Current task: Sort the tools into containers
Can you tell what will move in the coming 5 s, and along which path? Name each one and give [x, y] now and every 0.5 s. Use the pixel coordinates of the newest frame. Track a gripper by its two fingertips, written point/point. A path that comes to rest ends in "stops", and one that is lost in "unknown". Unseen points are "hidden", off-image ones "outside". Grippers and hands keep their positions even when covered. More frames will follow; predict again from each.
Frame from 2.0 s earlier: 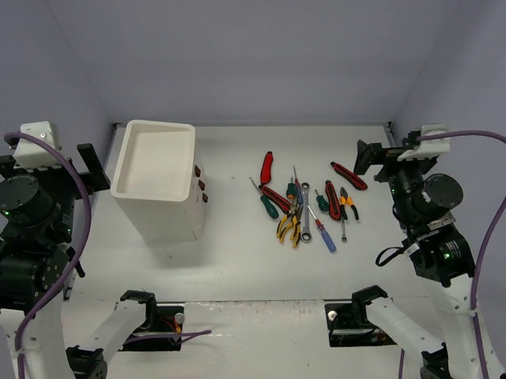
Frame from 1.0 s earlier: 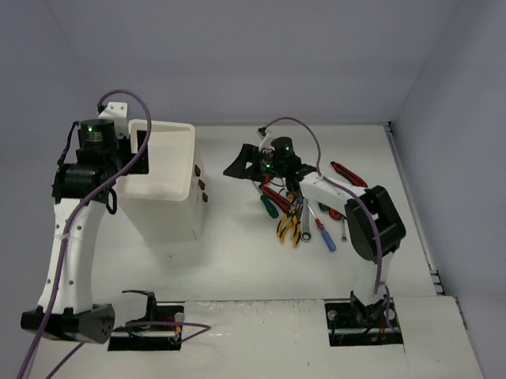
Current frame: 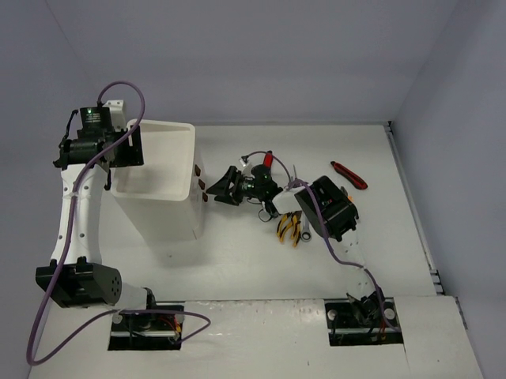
white bottom drawer: [185, 199] [185, 199] [185, 199] [185, 199] [185, 199] [185, 199] [185, 199] [185, 199] [193, 199] [208, 199] [213, 199]
robot's left gripper: [110, 162]/[138, 160] [111, 162]/[137, 160] [113, 162]/[137, 160] [116, 162]/[137, 160] [117, 162]/[135, 160] [117, 162]/[132, 161] [118, 161]/[126, 161] stops
robot's right gripper: [207, 193]/[214, 199] [202, 195]/[207, 202] [202, 195]/[208, 202] [201, 193]/[207, 199] [201, 194]/[208, 201] [201, 194]/[206, 201] [201, 195]/[204, 200] [202, 198]/[202, 198] [214, 197]/[215, 197] [235, 195]/[236, 196] [243, 196]/[244, 196]

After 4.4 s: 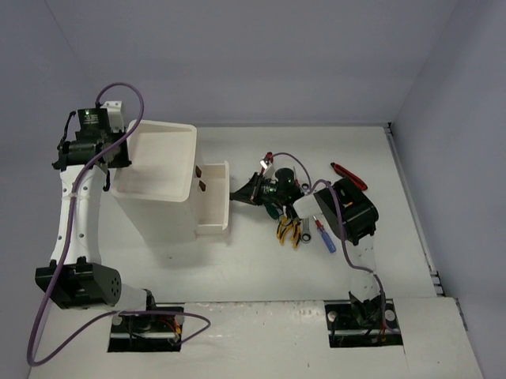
yellow-handled pliers: [289, 220] [289, 220] [289, 220] [289, 220] [289, 220] [289, 220] [284, 209] [247, 177] [219, 199] [220, 205] [220, 205]
robot's left gripper: [119, 160]/[127, 160] [119, 160]/[127, 160] [116, 159]/[136, 158] [96, 148]/[128, 144] [109, 159]/[141, 157] [110, 159]/[142, 157] [112, 159]/[143, 157] [113, 159]/[144, 157] stops
robot's right gripper: [232, 196]/[232, 196] [243, 196]/[243, 196] [250, 193]/[262, 196] [287, 196]/[302, 196] [295, 217]/[308, 217] [293, 224]/[301, 223] [291, 212]/[295, 212] [245, 182]/[249, 180] [220, 201]/[227, 198] [238, 197]/[252, 195] [286, 232]/[298, 233]

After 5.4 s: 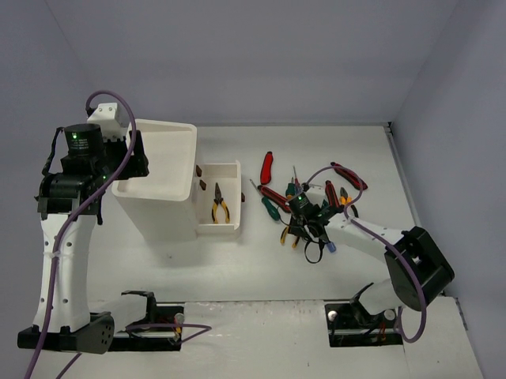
yellow-handled pliers: [293, 228] [291, 226] [275, 202] [231, 182] [218, 195] stops
orange and black cutting pliers: [347, 203] [347, 203] [347, 203] [347, 203] [347, 203] [347, 203] [347, 203] [347, 203] [332, 184] [308, 177] [272, 186]
robot's left gripper: [115, 162]/[146, 160] [115, 162]/[146, 160] [117, 162]/[147, 160] [116, 162]/[146, 159] [114, 162]/[145, 160] [115, 162]/[146, 160] [121, 163]/[151, 160] [126, 168]/[156, 167] [127, 168]/[156, 166] [121, 164]/[151, 162] [120, 164]/[150, 161]
robot's right gripper: [293, 229]/[302, 231] [296, 233]/[300, 234] [281, 204]/[285, 204] [234, 188]/[238, 187] [218, 194]/[228, 191] [304, 169]/[318, 170] [361, 196]/[372, 202] [352, 209]/[361, 214] [351, 211]/[355, 212] [289, 175]/[293, 175] [223, 194]/[228, 193]

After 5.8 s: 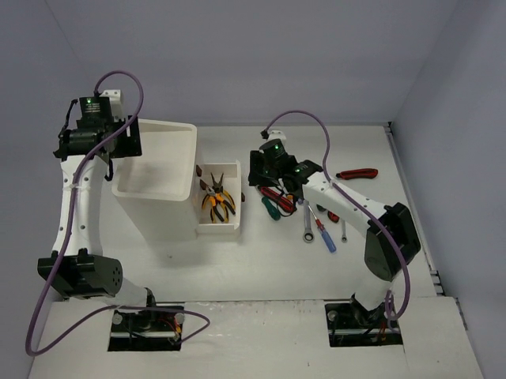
white bottom drawer: [217, 199] [217, 199] [205, 199] [188, 199] stops
white middle drawer: [181, 185] [181, 185] [181, 185] [181, 185] [181, 185] [181, 185] [181, 185] [181, 185] [181, 185] [183, 185] [193, 185]
yellow-handled pliers: [220, 205] [220, 205] [209, 206] hidden hidden hidden hidden hidden hidden hidden hidden
yellow-handled pliers: [218, 193] [218, 193] [208, 195] hidden hidden hidden hidden hidden hidden hidden hidden
robot's left gripper: [107, 152]/[136, 150] [120, 156]/[132, 155] stops
robot's right gripper: [249, 179]/[263, 179] [249, 197]/[256, 196] [233, 201]/[238, 200] [203, 200]/[208, 198] [217, 190]/[224, 188] [210, 192]/[218, 189] [206, 190]/[211, 188] [202, 185]/[207, 185] [200, 185]/[203, 185] [202, 186]/[203, 186] [225, 184]/[226, 184]

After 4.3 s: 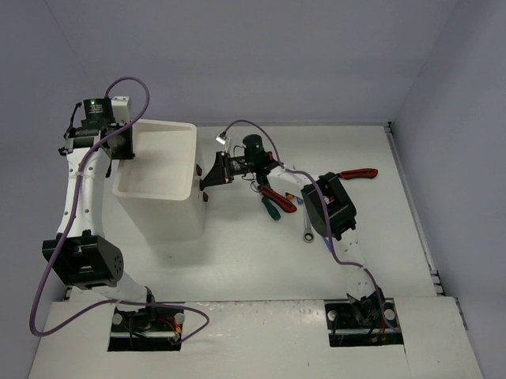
white middle drawer: [181, 185] [186, 185] [202, 184] [214, 184] stops
red and black utility knife: [277, 199] [277, 199] [277, 199] [277, 199] [277, 199] [277, 199] [277, 199] [285, 194] [248, 153] [217, 169] [216, 190]
red utility knife: [266, 168] hidden hidden [266, 168] [266, 168] [266, 168] [266, 168] [273, 161] [274, 160] [274, 160] hidden
robot's left gripper: [124, 155]/[131, 155] [124, 155]/[131, 155] [124, 155]/[131, 155] [124, 155]/[131, 155] [108, 150]/[135, 150] [87, 141]/[121, 136] [103, 163]/[136, 161] [105, 165]/[138, 163] [104, 159]/[137, 157] stops
robot's right gripper: [201, 187]/[202, 186] [209, 185]/[210, 185] [232, 184]/[233, 184] [241, 183]/[242, 183] [257, 171]/[270, 168] [273, 187]/[288, 181] [273, 202]/[286, 195] [281, 197]/[289, 193] [250, 150]/[259, 148] [209, 171]/[219, 171] [222, 154]/[243, 155]

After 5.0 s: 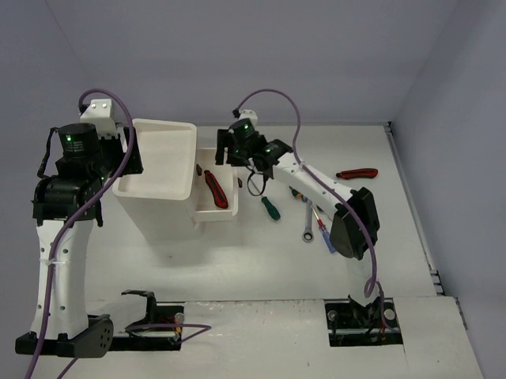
red utility knife: hidden [274, 160] [269, 159] [268, 155] [265, 143] [222, 174] [224, 183] stops
red and black utility knife: hidden [334, 203] hidden hidden [334, 203] [334, 203] [334, 203] [334, 203] [333, 201] [311, 165] [241, 173]
robot's left gripper: [105, 157]/[138, 155] [105, 157]/[138, 155] [103, 159]/[136, 157] [100, 161]/[133, 158] [102, 160]/[135, 157] [105, 156]/[138, 153] [108, 156]/[140, 153] [116, 155]/[147, 153] [119, 156]/[150, 154] stops
robot's right gripper: [218, 158]/[239, 158] [268, 146]/[288, 141] [266, 169]/[282, 161] [264, 163]/[272, 159] [259, 142]/[269, 140] [216, 174]/[226, 173] [246, 166]/[266, 166] [335, 183]/[351, 188] [329, 197]/[339, 199] [325, 174]/[334, 175] [224, 151]/[233, 152]

